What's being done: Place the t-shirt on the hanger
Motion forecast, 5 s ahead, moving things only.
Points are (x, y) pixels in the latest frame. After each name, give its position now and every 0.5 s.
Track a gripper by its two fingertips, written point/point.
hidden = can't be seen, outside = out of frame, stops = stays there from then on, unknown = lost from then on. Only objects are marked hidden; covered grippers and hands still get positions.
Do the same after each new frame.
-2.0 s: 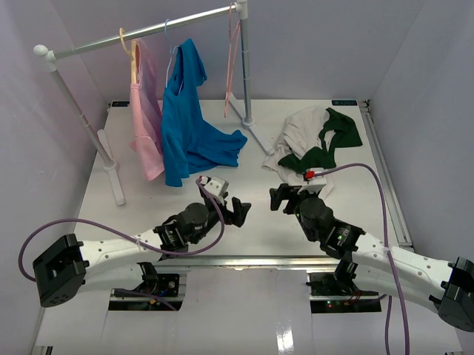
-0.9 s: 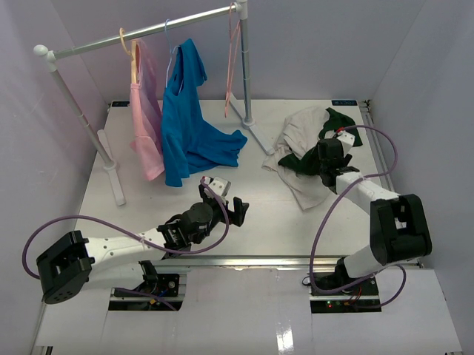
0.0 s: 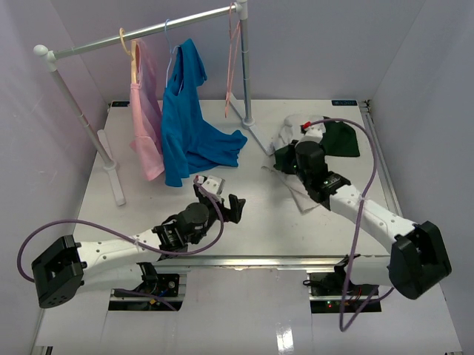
white and green t-shirt: (311, 152) (301, 163) (296, 170) (295, 170) (295, 170) (292, 183) (289, 192) (289, 192) (289, 193) (285, 197) (281, 202)
robot's left gripper: (222, 190)/(244, 199) (204, 188)/(228, 193) (240, 191)/(258, 201) (258, 198)/(270, 205) (266, 200)/(266, 200) (262, 182)/(262, 182) (254, 189)/(254, 189) (252, 190)/(252, 190) (249, 189)/(249, 189) (250, 189)/(250, 189) (246, 186)/(246, 186)
robot's right gripper: (284, 157)/(284, 157) (247, 191)/(265, 190) (290, 183)/(305, 185) (302, 180)/(319, 183) (302, 181)/(318, 185) (285, 200)/(302, 201) (275, 205)/(291, 203) (273, 198)/(289, 196) (283, 197)/(294, 197) (281, 200)/(289, 200) (283, 198)/(284, 198)

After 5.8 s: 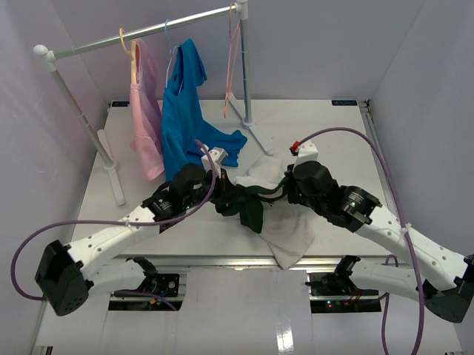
pink wire hanger: (232, 62) (232, 62) (232, 62) (232, 62) (232, 62) (230, 60) (223, 58) (211, 78) (215, 130) (225, 170) (223, 182)
robot's left gripper: (240, 192)/(240, 192) (225, 182)/(241, 184) (219, 96)/(238, 97) (222, 97)/(237, 99) (221, 88)/(234, 90) (225, 87)/(225, 87) (216, 75)/(216, 75) (207, 112)/(207, 112) (202, 161)/(202, 161) (206, 200)/(206, 200) (199, 209)/(199, 209)
robot's right gripper: (286, 185)/(287, 185) (272, 195)/(273, 195) (267, 195)/(267, 195) (269, 196)/(269, 196) (270, 195)/(270, 195) (270, 195)/(270, 195) (271, 195)/(271, 195) (271, 195)/(271, 195) (279, 188)/(279, 187) (278, 171)/(278, 171) (281, 170)/(281, 170)

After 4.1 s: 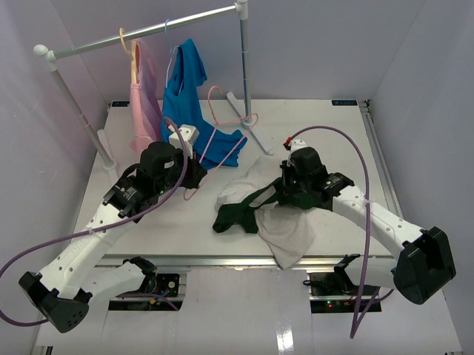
white and green t-shirt: (273, 209) (276, 207) (277, 206) (277, 206) (278, 205) (280, 204) (282, 202) (282, 204) (284, 207) (285, 213) (286, 218)
pink wire hanger: (219, 142) (226, 177) (223, 183) (226, 181) (234, 175) (242, 170) (254, 167) (258, 175) (259, 185) (261, 192) (263, 199)
robot's left gripper: (205, 170)/(205, 170) (205, 203)/(205, 203) (199, 211)/(199, 211) (203, 209)/(203, 209) (210, 201)/(210, 201) (221, 195)/(221, 195) (225, 192)/(225, 192) (239, 199)/(239, 199) (240, 209)/(240, 209) (240, 214)/(240, 214) (241, 222)/(241, 222)
robot's right gripper: (280, 184)/(281, 184) (278, 173)/(278, 173) (281, 169)/(282, 169) (281, 168)/(281, 168) (280, 169)/(280, 169) (283, 156)/(284, 156) (280, 157)/(281, 157) (260, 169)/(261, 169) (261, 176)/(274, 163) (267, 192)/(271, 171) (261, 195)/(261, 194)

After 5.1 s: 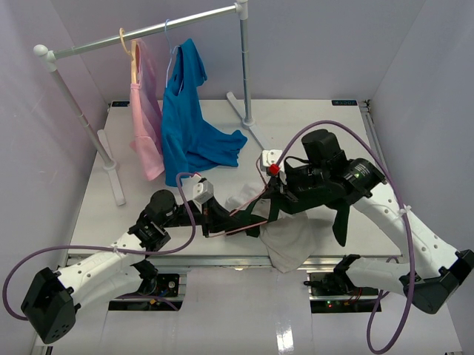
pink wire hanger: (263, 200) (266, 194) (278, 176) (280, 172) (280, 172) (279, 173) (278, 175) (278, 178) stops
robot's left gripper: (241, 222)/(241, 222) (227, 160)/(241, 174) (231, 196)/(241, 204) (247, 200)/(257, 207) (249, 191)/(259, 196) (241, 192)/(247, 194) (238, 189)/(246, 191) (241, 190)/(241, 190) (227, 157)/(227, 157) (221, 145)/(221, 145) (220, 142)/(220, 142)
robot's right gripper: (261, 196)/(261, 195) (270, 188)/(271, 187) (281, 170)/(282, 169) (282, 166)/(283, 166) (281, 167)/(282, 167) (282, 168)/(283, 168) (281, 169)/(282, 169) (281, 172)/(281, 172) (292, 179)/(293, 179) stops

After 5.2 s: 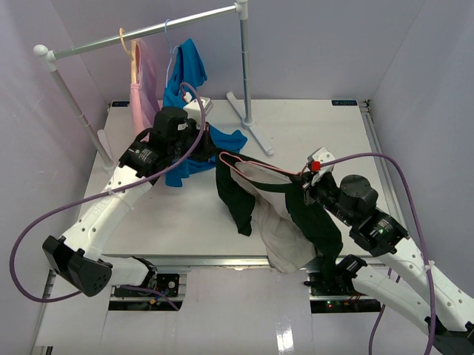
white and green t-shirt: (281, 211) (281, 209) (280, 207) (278, 206) (279, 207) (280, 212) (278, 216) (277, 219) (276, 220) (275, 219) (272, 215)
pink wire hanger: (277, 180) (279, 180) (278, 177) (272, 171) (275, 173) (281, 184) (280, 188) (278, 190) (276, 190) (275, 189) (273, 187)
robot's left gripper: (216, 149)/(216, 149) (215, 150)/(215, 150) (223, 144)/(223, 144) (250, 156)/(250, 156) (249, 154)/(261, 165) (225, 146)/(237, 159) (241, 170)/(247, 186) (250, 191)/(251, 194) (253, 197)/(253, 198) (254, 197)/(255, 208) (252, 187)/(255, 196)
robot's right gripper: (292, 176)/(293, 175) (292, 177)/(293, 176) (291, 175)/(292, 175) (278, 165)/(279, 164) (277, 172)/(278, 171) (283, 179)/(284, 178) (278, 185)/(279, 185) (275, 186)/(275, 185) (272, 187)/(272, 186) (269, 185)/(270, 184) (271, 183)/(272, 182)

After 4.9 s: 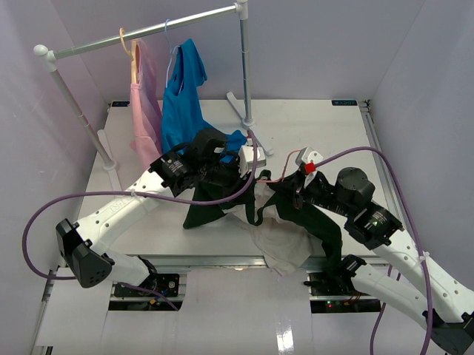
white and green t-shirt: (272, 215) (270, 213) (267, 213) (267, 213) (267, 212) (270, 211) (276, 202) (280, 201) (276, 214) (271, 221) (269, 224)
pink wire hanger: (273, 187) (272, 186) (270, 186) (267, 185) (269, 182) (274, 181) (281, 169) (282, 167) (275, 183) (270, 189) (266, 194)
robot's left gripper: (252, 189)/(255, 199) (247, 175)/(251, 184) (247, 175)/(251, 184) (243, 175)/(248, 184) (240, 170)/(246, 179) (231, 165)/(241, 181) (217, 163)/(229, 178) (204, 164)/(219, 176) (226, 160)/(233, 180) (238, 182)/(241, 199) (242, 198)/(242, 199)
robot's right gripper: (270, 184)/(270, 183) (282, 184)/(287, 179) (278, 183)/(284, 173) (260, 173)/(260, 172) (262, 170)/(262, 170) (269, 173)/(270, 173) (279, 158)/(279, 158) (292, 148)/(292, 148) (267, 177)/(267, 177) (261, 184)/(261, 184) (256, 187)/(256, 187)

